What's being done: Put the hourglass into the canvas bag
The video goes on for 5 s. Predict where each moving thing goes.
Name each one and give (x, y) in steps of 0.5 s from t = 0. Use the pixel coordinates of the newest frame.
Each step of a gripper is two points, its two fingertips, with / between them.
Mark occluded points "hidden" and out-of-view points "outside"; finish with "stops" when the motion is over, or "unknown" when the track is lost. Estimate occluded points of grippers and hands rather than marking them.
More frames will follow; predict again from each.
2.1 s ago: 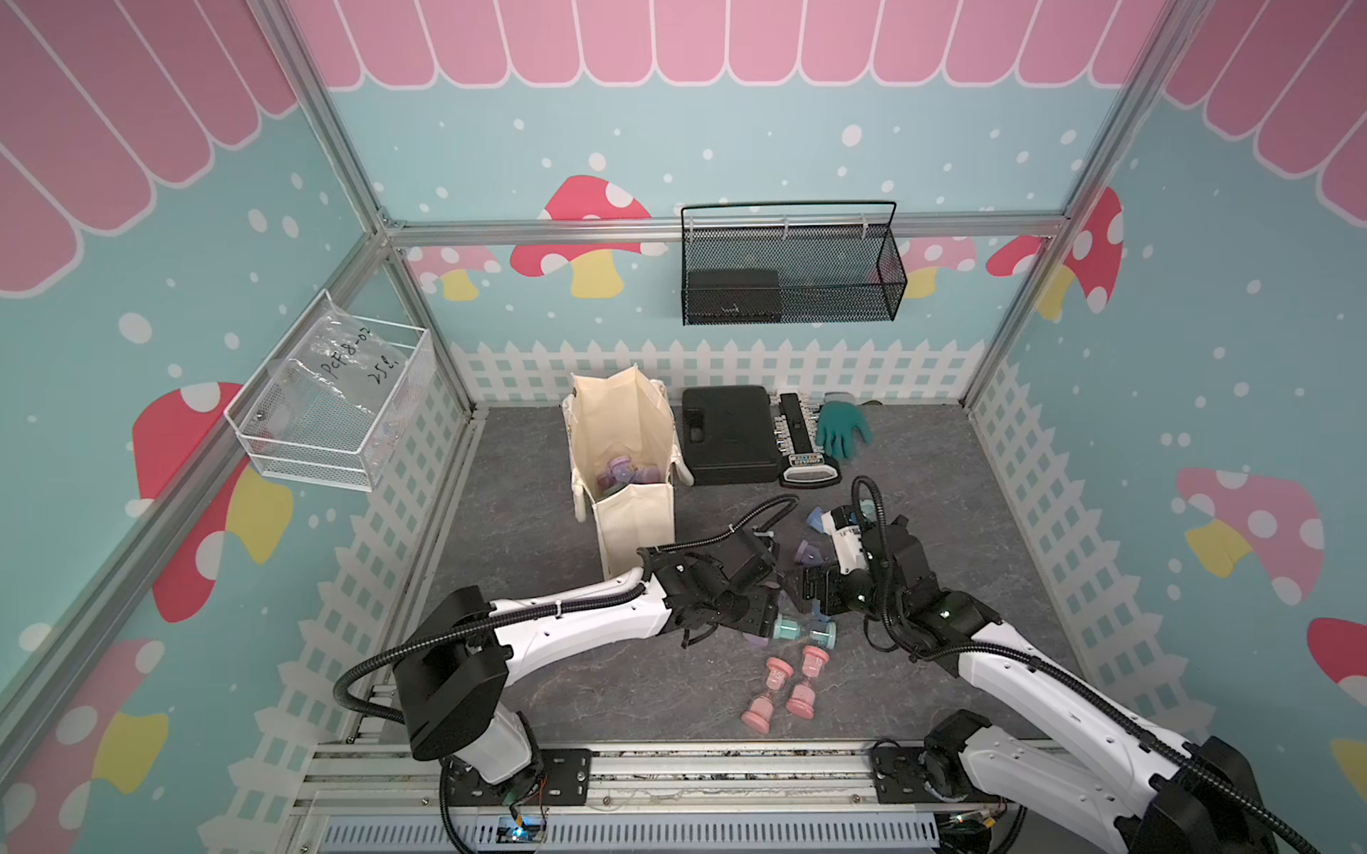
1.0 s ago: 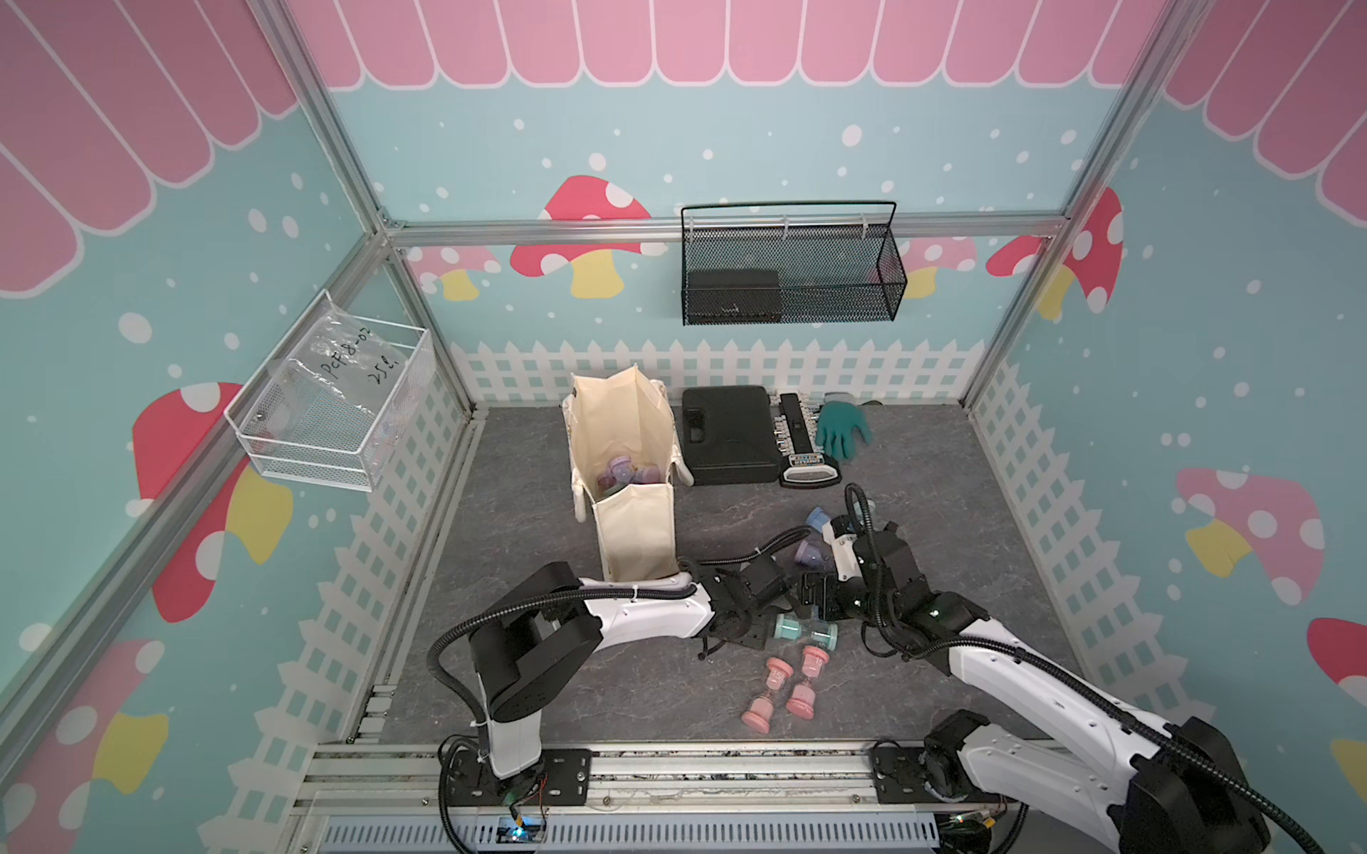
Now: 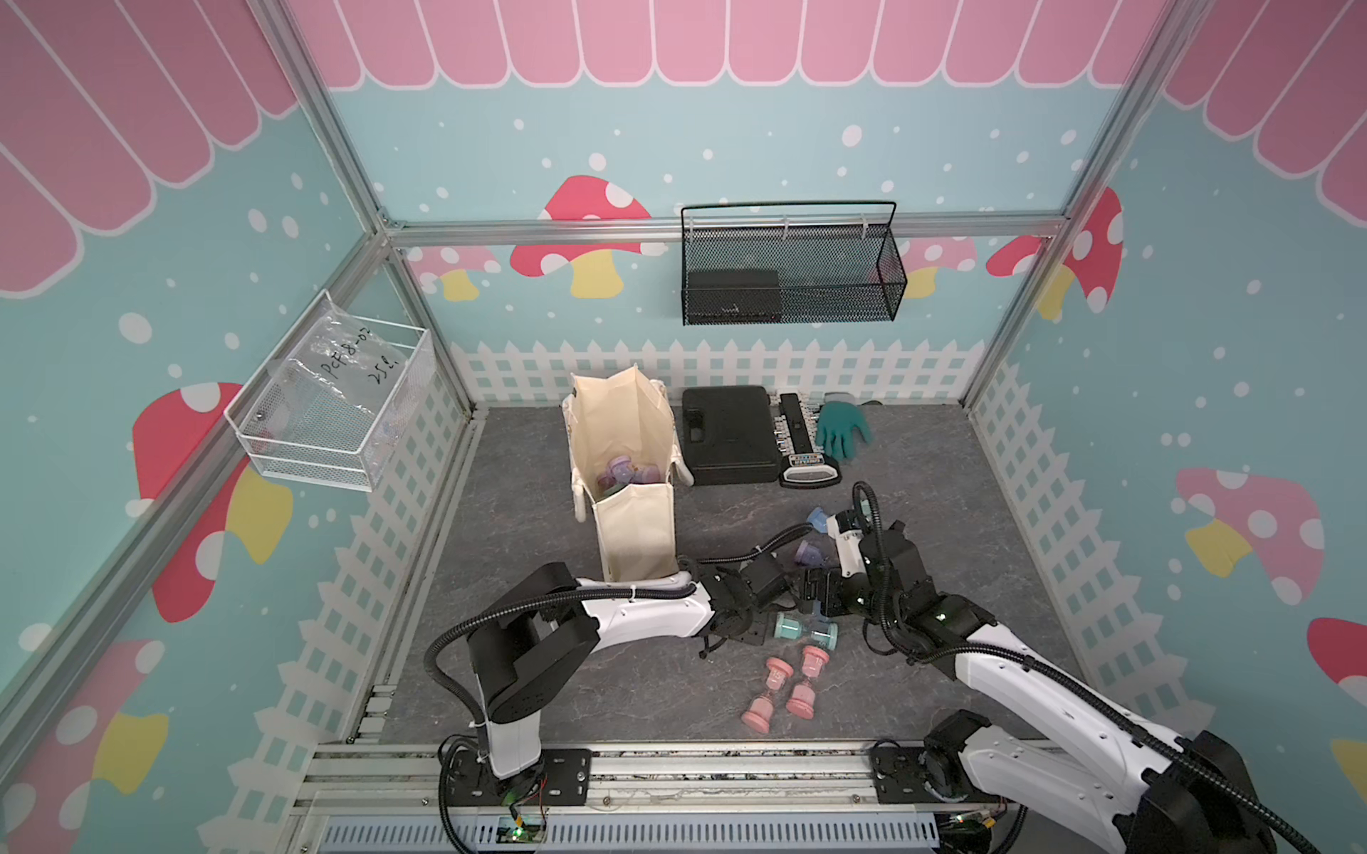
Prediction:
purple hourglass: hidden (769, 572) (733, 495) (664, 431) hidden hidden hidden hidden hidden hidden hidden
robot's left gripper: (734, 617)/(756, 624) (741, 591)/(764, 596) (716, 531)/(740, 533) (662, 461)/(688, 461) (622, 448)/(647, 444) (621, 463)/(643, 459) (620, 479)/(642, 476) (622, 480)/(643, 476) (618, 480)/(646, 475) (605, 459)/(640, 452) (623, 443)/(666, 437)
robot's right gripper: (783, 578)/(829, 574) (787, 570)/(832, 563) (775, 538)/(817, 520) (757, 513)/(792, 486) (736, 499)/(766, 470) (726, 498)/(754, 469) (724, 498)/(753, 469) (725, 496)/(754, 467) (728, 492)/(758, 463) (735, 488)/(768, 459) (758, 492)/(798, 469)

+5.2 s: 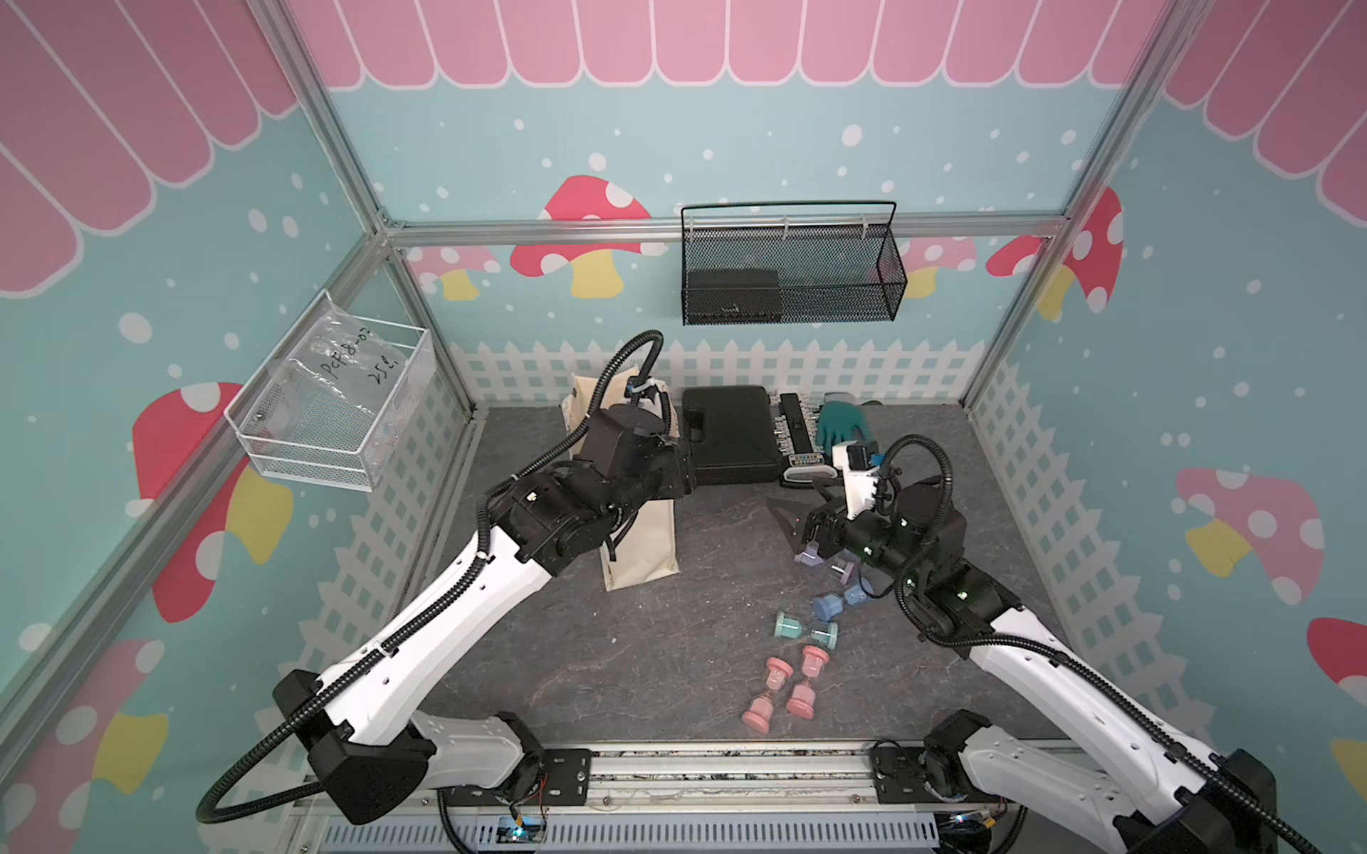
teal hourglass: (805, 630) (805, 630) (805, 630) (805, 630) (805, 630) (806, 627) (807, 623) (797, 619) (785, 586) (770, 545) (730, 490)
robot's left gripper: (648, 453)/(691, 450) (742, 512)/(782, 521) (764, 576)/(796, 596) (780, 603)/(805, 631) (779, 611)/(802, 640) (782, 610)/(803, 637) (786, 607)/(803, 629) (773, 606)/(792, 625) (762, 578)/(783, 594) (742, 545)/(768, 558) (694, 492)/(726, 500)
robot's right gripper: (770, 501)/(812, 482) (800, 526)/(851, 522) (818, 550)/(871, 558) (816, 569)/(868, 578) (817, 575)/(869, 586) (818, 576)/(869, 587) (818, 579)/(870, 589) (818, 574)/(869, 584) (816, 565)/(865, 570) (802, 535)/(848, 524) (779, 516)/(819, 492)

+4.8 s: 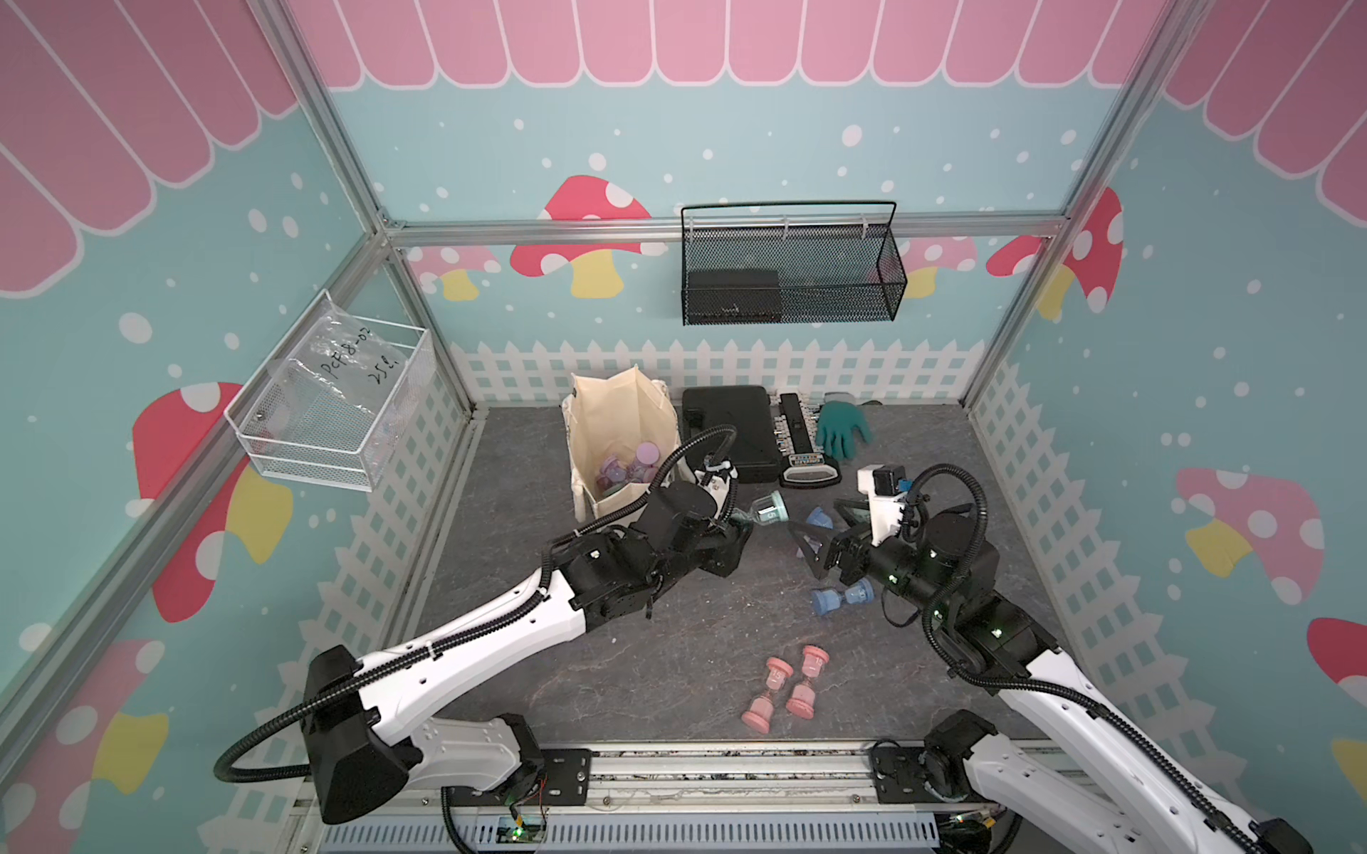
teal hourglass: (756, 515) (690, 453) (643, 427) hidden hidden hidden hidden hidden hidden hidden hidden
robot's left gripper: (719, 515)/(748, 525) (647, 466)/(681, 470) (599, 442)/(632, 439) (605, 451)/(633, 447) (601, 472)/(628, 468) (597, 473)/(628, 468) (594, 463)/(630, 456) (601, 436)/(640, 428) (677, 457)/(715, 463) (756, 512)/(790, 533) (799, 554)/(827, 582)
robot's right gripper: (790, 524)/(833, 504) (765, 509)/(801, 481) (743, 501)/(772, 469) (734, 498)/(762, 466) (732, 498)/(760, 467) (732, 494)/(761, 464) (740, 489)/(770, 457) (753, 493)/(790, 470) (789, 505)/(836, 493) (817, 537)/(869, 538) (835, 562)/(889, 571)

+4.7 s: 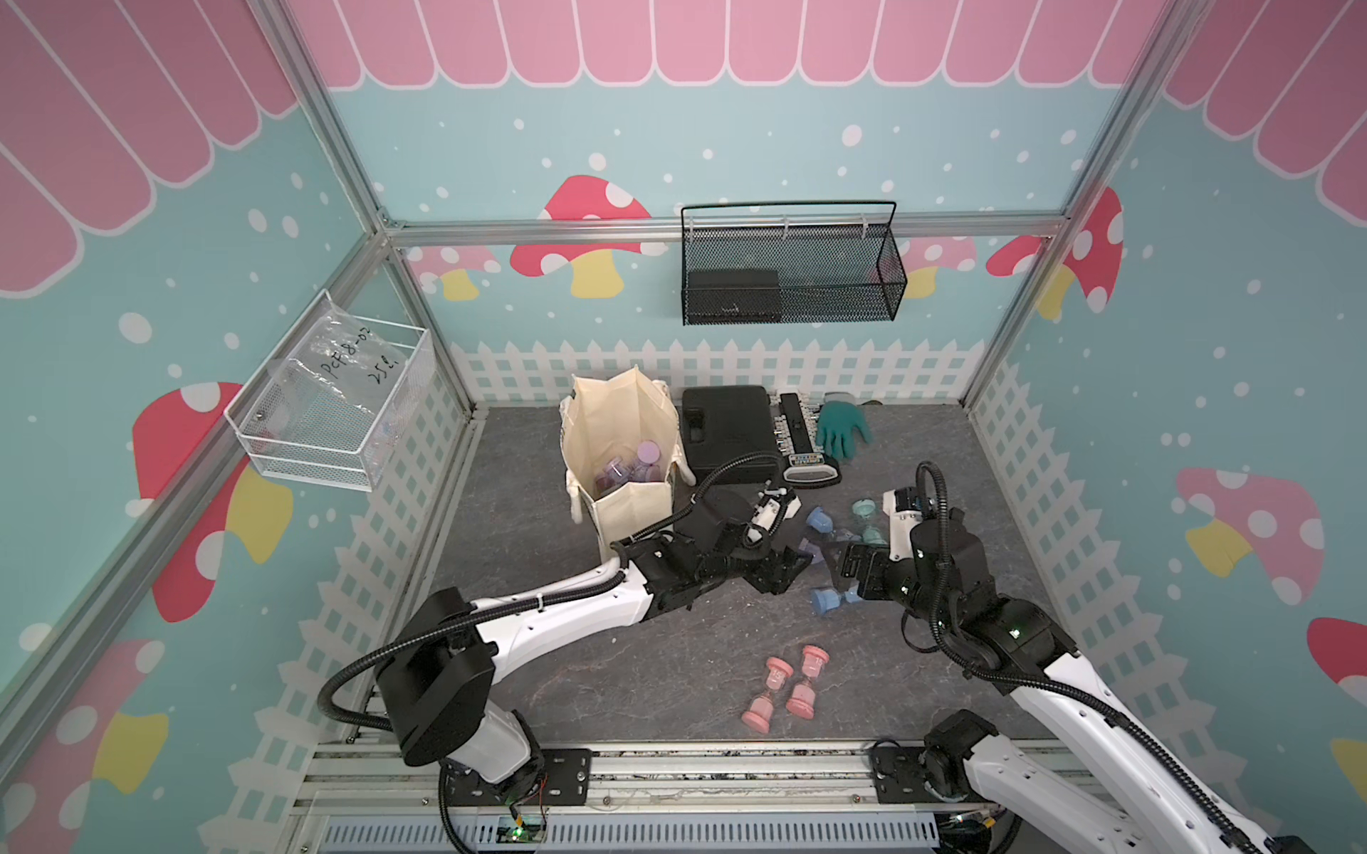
blue hourglass: (842, 596) (842, 596) (842, 596) (842, 594) (840, 587) (835, 578) (826, 569) (807, 539) (760, 479) (701, 428) hidden
robot's left gripper: (779, 535)/(810, 559) (807, 567)/(833, 597) (818, 576)/(841, 606) (820, 581)/(841, 609) (821, 583)/(837, 605) (820, 587)/(833, 605) (816, 581)/(829, 598) (786, 543)/(803, 558) (740, 495)/(761, 506) (670, 450)/(696, 454) (629, 441)/(653, 440)
robot's right gripper: (825, 547)/(878, 551) (839, 569)/(894, 581) (844, 581)/(899, 596) (845, 581)/(899, 596) (844, 580)/(898, 595) (845, 576)/(898, 591) (844, 566)/(896, 578) (837, 541)/(889, 541) (803, 525)/(849, 510) (772, 495)/(810, 471) (741, 486)/(773, 458)

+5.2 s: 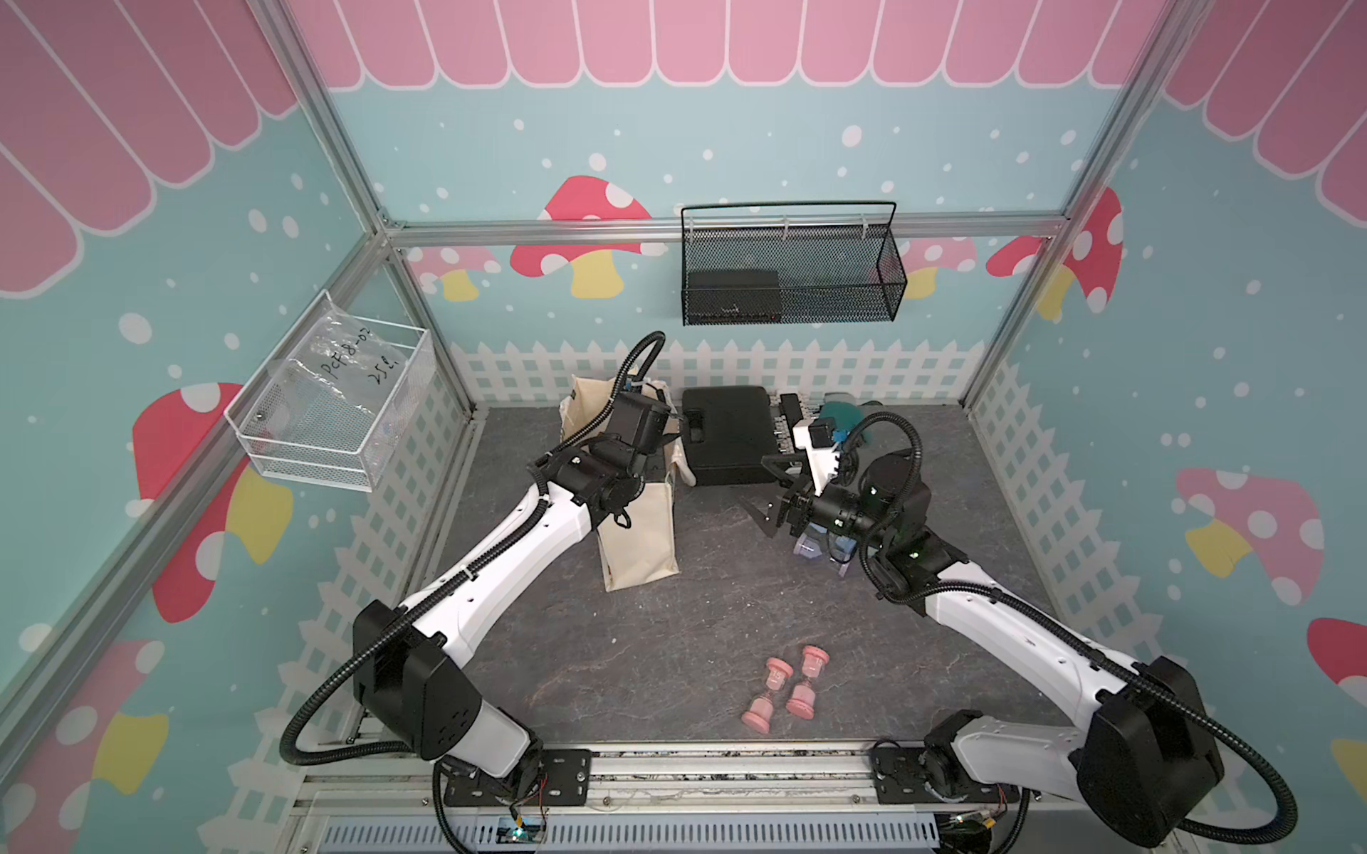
robot's left gripper: (621, 443)/(644, 442) (618, 463)/(639, 460) (619, 468)/(639, 464) (610, 469)/(639, 463) (598, 453)/(637, 444) (627, 466)/(672, 462) (690, 541)/(734, 547) (746, 619)/(787, 638) (753, 664)/(788, 685) (752, 663)/(783, 682) (749, 662)/(776, 676)
robot's right gripper: (733, 489)/(761, 461) (722, 491)/(746, 462) (722, 489)/(748, 461) (726, 486)/(754, 458) (740, 482)/(772, 455) (764, 502)/(805, 482) (785, 553)/(830, 544) (801, 580)/(849, 579) (809, 593)/(859, 596) (812, 599)/(863, 604) (813, 602)/(864, 607)

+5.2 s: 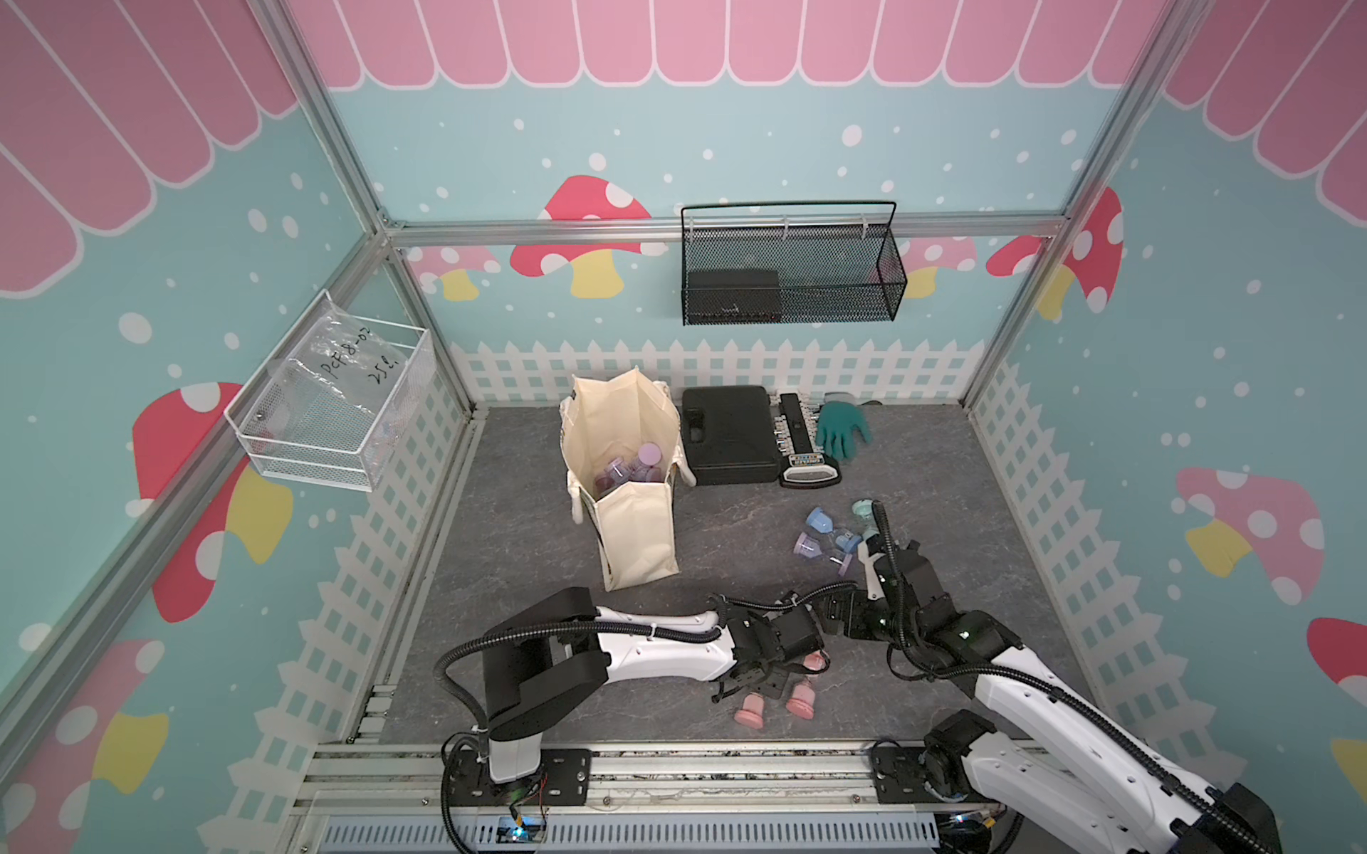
pink hourglass: (756, 692) (751, 678) (740, 638) (710, 570) (669, 510) (642, 469) (635, 456) (632, 454) (631, 460) (630, 466) hidden
robot's left gripper: (750, 662)/(774, 674) (745, 652)/(768, 661) (733, 607)/(757, 614) (704, 530)/(729, 534) (669, 448)/(697, 450) (597, 423)/(625, 419) (603, 413)/(627, 409) (616, 443)/(638, 440) (611, 458)/(637, 456) (603, 444)/(637, 440) (599, 413)/(639, 405)
robot's right gripper: (813, 603)/(864, 608) (812, 598)/(861, 603) (803, 576)/(849, 576) (790, 541)/(834, 530) (779, 521)/(818, 503) (750, 504)/(781, 476) (740, 507)/(766, 474) (740, 509)/(766, 477) (741, 507)/(769, 476) (746, 504)/(777, 474) (759, 506)/(794, 480)

